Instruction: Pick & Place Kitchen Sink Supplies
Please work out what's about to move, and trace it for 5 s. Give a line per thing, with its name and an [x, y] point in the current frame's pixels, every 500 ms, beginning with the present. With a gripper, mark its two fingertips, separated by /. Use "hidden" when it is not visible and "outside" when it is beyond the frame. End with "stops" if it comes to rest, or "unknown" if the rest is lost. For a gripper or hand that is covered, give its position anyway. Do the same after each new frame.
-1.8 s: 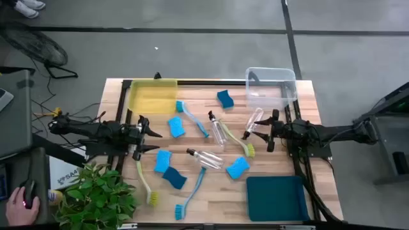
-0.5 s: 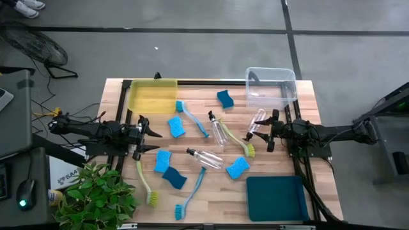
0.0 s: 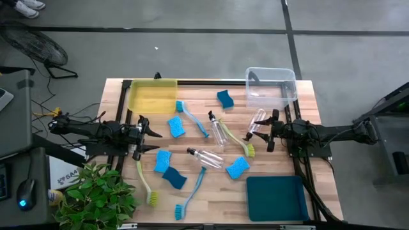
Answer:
robot's right gripper: [252, 132]/[254, 123] [252, 132]/[254, 123] [252, 132]/[254, 123] [252, 131]/[254, 123] [253, 127]/[255, 120] [257, 115]/[261, 107] [252, 124]/[254, 115] [251, 125]/[250, 116] [252, 133]/[247, 127] [251, 135]/[245, 129] [249, 136]/[244, 130]

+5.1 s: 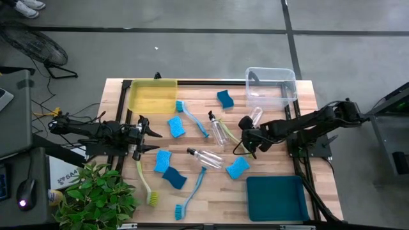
clear spray bottle: [252, 123] [252, 122] [251, 122] [252, 122] [252, 123] [251, 122] [246, 123] [243, 124] hidden hidden hidden
robot's right gripper: [249, 136]/[244, 130] [247, 135]/[242, 129] [246, 135]/[241, 129] [247, 136]/[241, 131] [246, 134]/[243, 131] [244, 133]/[241, 130] [234, 132]/[232, 127] [222, 126]/[222, 120] [228, 108]/[230, 102] [265, 80]/[271, 77] [289, 80]/[295, 80]

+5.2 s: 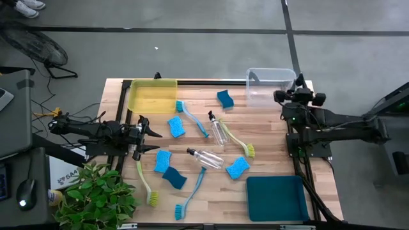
clear spray bottle: hidden hidden hidden hidden hidden [275, 99] [264, 101] stops
clear plastic bin: [271, 88] [266, 95] [265, 95] [266, 95] stops
robot's right gripper: [294, 81]/[301, 81] [289, 74]/[296, 74] [283, 69]/[289, 69] [281, 69]/[287, 69] [280, 69]/[288, 69] [280, 69]/[288, 69] [277, 69]/[285, 69] [259, 72]/[266, 69] [235, 84]/[241, 79] [240, 118]/[244, 113] [243, 142]/[247, 137]

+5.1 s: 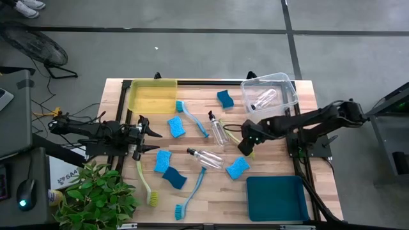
green dish brush: [237, 139] [237, 137] [238, 134] [240, 129] [246, 119] [252, 119] [261, 140] [270, 175] [278, 190] [275, 192] [276, 192]
robot's right gripper: [243, 143]/[247, 139] [239, 148]/[242, 143] [239, 145]/[240, 143] [242, 131]/[243, 129] [238, 117]/[239, 115] [263, 120]/[264, 117] [271, 146]/[272, 144] [288, 178]/[289, 176] [296, 189]/[295, 186] [288, 188]/[287, 185] [289, 187]/[288, 185]

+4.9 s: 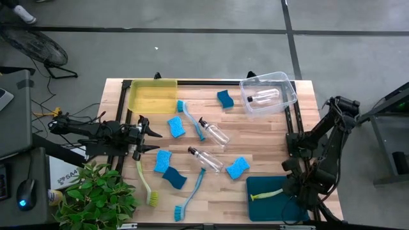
robot's right gripper: [290, 187]/[289, 184] [287, 191]/[286, 188] [287, 194]/[285, 187] [281, 188]/[279, 181] [257, 170]/[257, 162] [250, 164]/[250, 156] [245, 159]/[245, 152] [244, 161]/[244, 154] [240, 163]/[240, 156] [240, 160]/[240, 159] [240, 159]/[240, 159]

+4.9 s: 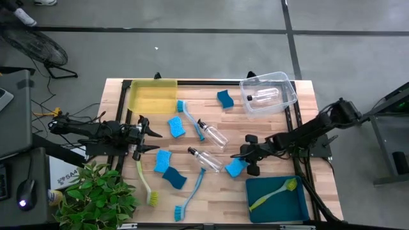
blue sponge: [236, 166] [238, 159] [239, 153] [237, 149] [235, 146] [233, 143] [230, 143] [228, 143] [225, 141] [218, 134] [212, 128]
robot's left gripper: [162, 137]/[160, 147] [162, 137]/[160, 147] [162, 137]/[160, 147] [162, 137]/[160, 147] [162, 137]/[160, 147] [162, 137]/[160, 147] [162, 137]/[160, 147] [161, 135]/[159, 145] [161, 127]/[160, 137] [168, 126]/[169, 135] [195, 119]/[196, 128]
robot's right gripper: [239, 159]/[239, 159] [242, 153]/[242, 153] [243, 144]/[243, 144] [245, 140]/[245, 140] [246, 135]/[246, 135] [239, 137]/[239, 137] [236, 138]/[236, 138] [236, 136]/[236, 136] [235, 135]/[235, 135] [227, 127]/[227, 127] [221, 119]/[221, 119]

